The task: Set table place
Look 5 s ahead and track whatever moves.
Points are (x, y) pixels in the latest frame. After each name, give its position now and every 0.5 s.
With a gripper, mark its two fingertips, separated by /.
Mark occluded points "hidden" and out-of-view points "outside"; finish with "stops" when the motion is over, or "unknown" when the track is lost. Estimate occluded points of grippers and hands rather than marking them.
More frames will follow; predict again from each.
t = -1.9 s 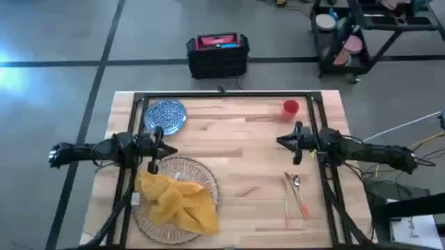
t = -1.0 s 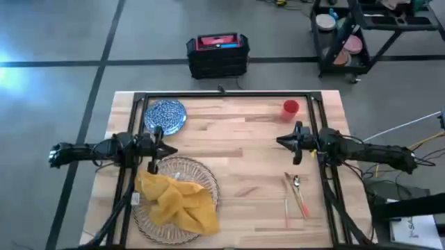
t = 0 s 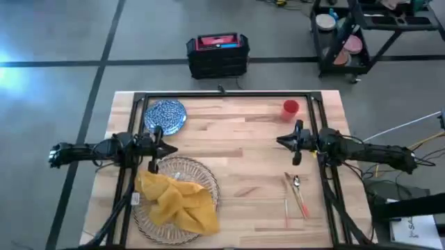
round woven placemat: (176, 200) (176, 200) (176, 200) (176, 200) (176, 200) (176, 200) (193, 180) (228, 142) (235, 139) (233, 145) (232, 151)
yellow cloth napkin: (179, 202) (179, 202) (179, 202) (179, 202) (179, 202) (179, 202) (195, 182) (231, 147) (238, 146) (237, 154) (235, 161)
left gripper: (178, 149)/(178, 150) (176, 144)/(176, 145) (175, 138)/(175, 140) (186, 142)/(186, 144) (193, 153)/(190, 159) (189, 161)/(186, 167) (203, 146)/(202, 149) (229, 123)/(228, 126) (231, 124)/(231, 130) (227, 132)/(227, 141) (223, 139)/(223, 153)
right gripper: (276, 139)/(276, 140) (277, 135)/(277, 137) (278, 131)/(278, 133) (274, 140)/(274, 141) (270, 133)/(270, 135) (273, 133)/(273, 135) (273, 133)/(273, 135) (271, 137)/(271, 139) (269, 140)/(269, 144) (266, 143)/(265, 150) (263, 147)/(262, 156)

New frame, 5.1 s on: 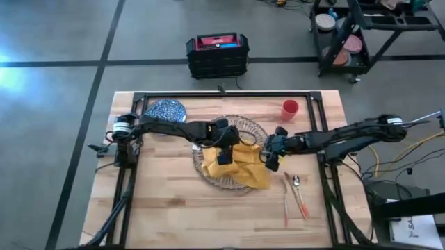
yellow cloth napkin: (235, 162) (234, 161) (233, 160) (224, 156) (175, 190) (155, 204) stops
left gripper: (222, 141)/(222, 155) (225, 138)/(225, 151) (223, 146)/(223, 149) (204, 142)/(204, 145) (171, 174)/(169, 176) (160, 193)/(158, 195) (166, 193)/(160, 199) (170, 176)/(162, 184) (172, 153)/(166, 161) (175, 130)/(170, 138) (174, 130)/(170, 138)
right gripper: (263, 147)/(261, 158) (254, 145)/(252, 160) (254, 146)/(252, 159) (262, 151)/(261, 153) (263, 151)/(262, 153) (264, 151)/(263, 153) (264, 151)/(263, 154) (256, 147)/(255, 151) (243, 140)/(242, 146) (231, 133)/(229, 141) (212, 121)/(212, 128)

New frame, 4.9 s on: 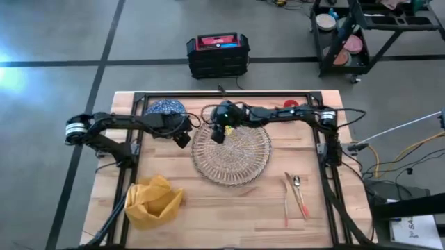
round woven placemat: (231, 149) (231, 149) (231, 149) (231, 149) (231, 149) (231, 149) (236, 157) (240, 168) (242, 172) stops
blue patterned plate: (165, 117) (165, 117) (165, 115) (178, 117) (194, 122) (221, 132) (233, 142) (237, 154) (238, 159) (239, 164) (238, 166)
left gripper: (174, 131)/(170, 138) (172, 130)/(170, 135) (172, 128)/(172, 131) (180, 130)/(180, 133) (191, 134)/(191, 137) (214, 144)/(214, 147) (226, 155)/(226, 157) (229, 166)/(229, 169) (230, 170)/(229, 173) (230, 171)/(227, 182) (221, 166)/(221, 181)
right gripper: (213, 121)/(212, 127) (211, 123)/(211, 130) (212, 124)/(213, 131) (218, 125)/(220, 132) (236, 134)/(237, 140) (264, 149)/(263, 153) (269, 152)/(268, 156) (269, 152)/(268, 156) (269, 152)/(268, 156) (269, 152)/(268, 156) (269, 156)/(267, 163)

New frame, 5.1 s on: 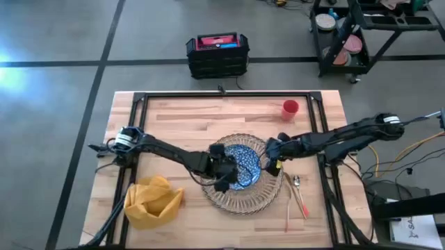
round woven placemat: (242, 174) (239, 172) (236, 170) stops
blue patterned plate: (238, 167) (234, 167) (231, 167) stops
left gripper: (218, 165)/(220, 180) (214, 160)/(217, 172) (210, 156)/(213, 165) (209, 157)/(212, 162) (200, 158)/(204, 165) (200, 161)/(201, 164) stops
right gripper: (268, 157)/(266, 165) (261, 147)/(260, 154) (253, 138)/(253, 143) (257, 140)/(258, 146) (266, 162)/(265, 169) (262, 164)/(261, 167) (262, 163)/(261, 166) (260, 163)/(260, 166) stops

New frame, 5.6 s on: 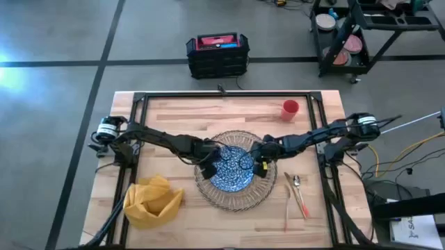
round woven placemat: (236, 171) (236, 171) (237, 173) (237, 171) (237, 169) (233, 149) (237, 137) stops
blue patterned plate: (231, 169) (232, 169) (239, 174) (239, 172) (239, 170) (236, 151) (241, 138) stops
left gripper: (202, 160)/(203, 163) (196, 156)/(200, 162) (205, 162)/(207, 165) (204, 159)/(205, 161) (203, 156)/(204, 158) (202, 135)/(203, 138) (199, 126)/(202, 132) (185, 147)/(182, 156) (168, 176)/(158, 187) (169, 181)/(162, 189) (171, 185)/(166, 190)
right gripper: (257, 160)/(257, 165) (264, 157)/(263, 165) (261, 158)/(260, 165) (255, 151)/(254, 155) (249, 143)/(249, 146) (242, 126)/(242, 128) (246, 113)/(246, 118) (239, 130)/(238, 138) (229, 155)/(228, 165) (229, 158)/(228, 168) (229, 161)/(228, 171)

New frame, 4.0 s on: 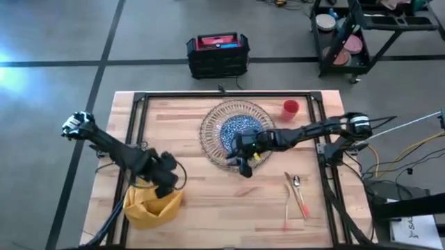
yellow cloth napkin: (154, 202) (154, 202) (155, 202) (155, 201) (164, 196) (169, 194) (170, 194) (171, 194) (174, 192) (185, 189) (200, 185)
left gripper: (168, 176)/(158, 187) (169, 181)/(162, 189) (171, 185)/(166, 190) (172, 189)/(170, 191) (179, 175)/(177, 178) (183, 174)/(181, 176) (186, 176)/(184, 178) (188, 174)/(185, 181) (186, 167)/(185, 182) (183, 168)/(185, 183) (189, 169)/(192, 183)
right gripper: (229, 155)/(228, 165) (229, 158)/(228, 168) (229, 161)/(228, 171) (229, 164)/(228, 174) (225, 165)/(225, 174) (211, 169)/(215, 181) (195, 172)/(201, 183) (199, 175)/(200, 177) (209, 167)/(210, 169) (229, 161)/(229, 163) (247, 165)/(248, 167)

